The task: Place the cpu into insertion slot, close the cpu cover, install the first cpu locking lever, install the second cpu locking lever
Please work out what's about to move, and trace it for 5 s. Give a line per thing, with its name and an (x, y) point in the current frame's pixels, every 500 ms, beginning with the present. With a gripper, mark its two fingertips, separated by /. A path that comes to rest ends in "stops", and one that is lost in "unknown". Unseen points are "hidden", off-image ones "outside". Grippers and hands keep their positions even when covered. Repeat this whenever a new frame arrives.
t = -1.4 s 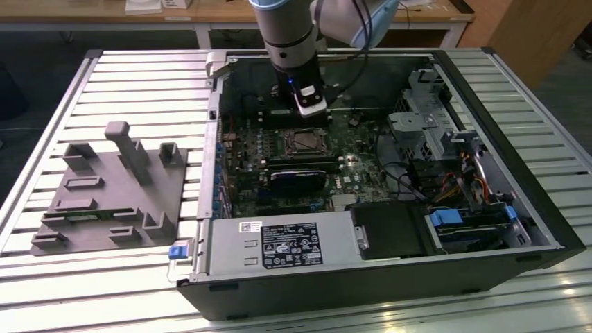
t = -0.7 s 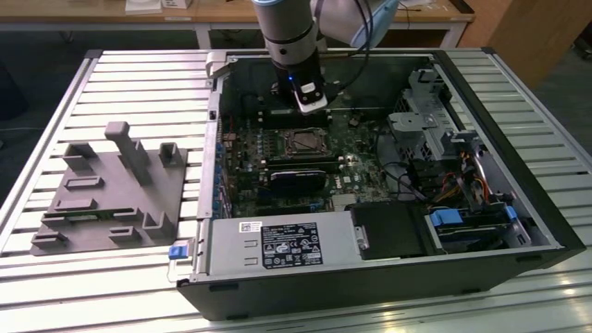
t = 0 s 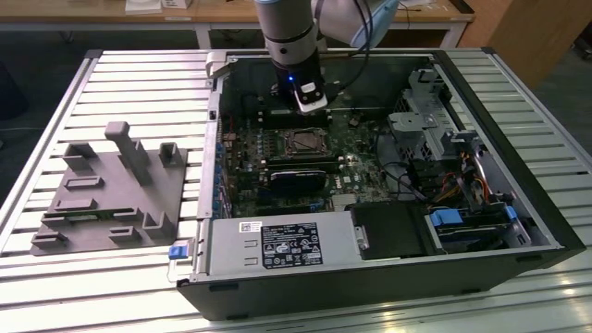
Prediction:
gripper: (310, 124)/(309, 124) (309, 128)/(309, 128) (310, 133)/(310, 133) (310, 137)/(310, 137) (305, 140)/(305, 140) (302, 142)/(302, 142) (301, 143)/(301, 143) (301, 142)/(301, 142) (301, 138)/(301, 138) (302, 137)/(302, 137) (309, 136)/(309, 136)

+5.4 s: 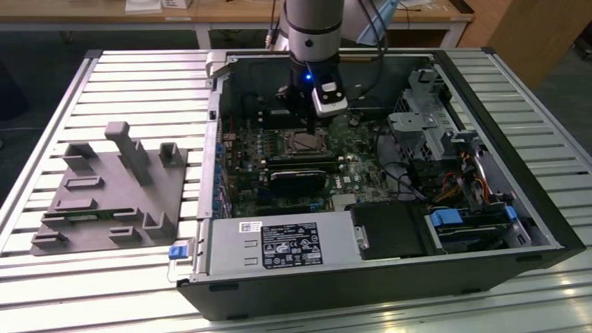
gripper: (312, 136)/(311, 136) (312, 134)/(312, 134) (313, 131)/(313, 131) (313, 131)/(313, 131) (313, 131)/(313, 131) (313, 131)/(313, 131) (314, 133)/(313, 132) (314, 136)/(314, 136) (311, 140)/(311, 140) (309, 144)/(308, 144) (307, 149)/(307, 149)

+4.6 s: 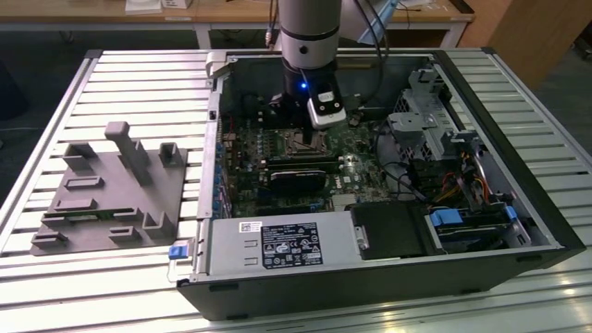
gripper: (309, 145)/(308, 145) (307, 149)/(306, 149) (302, 151)/(302, 151) (300, 155)/(300, 155) (298, 156)/(298, 156) (295, 157)/(294, 157) (291, 160)/(291, 160) (287, 161)/(287, 161) (285, 159)/(285, 159) stops

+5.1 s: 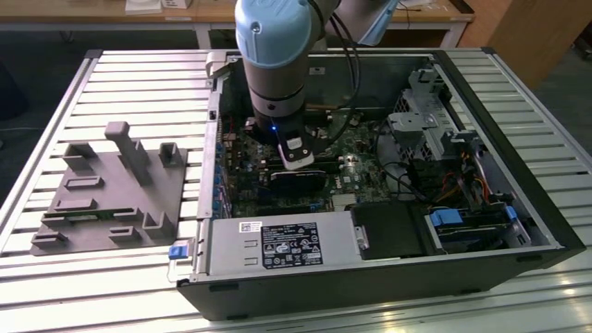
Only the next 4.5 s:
gripper: (284, 156)/(284, 156) (284, 157)/(284, 157) (284, 156)/(284, 156) (284, 152)/(284, 152) (287, 151)/(287, 151) (294, 151)/(294, 151) (299, 149)/(299, 149) (302, 147)/(301, 147) (303, 145)/(303, 145) (305, 144)/(305, 144)

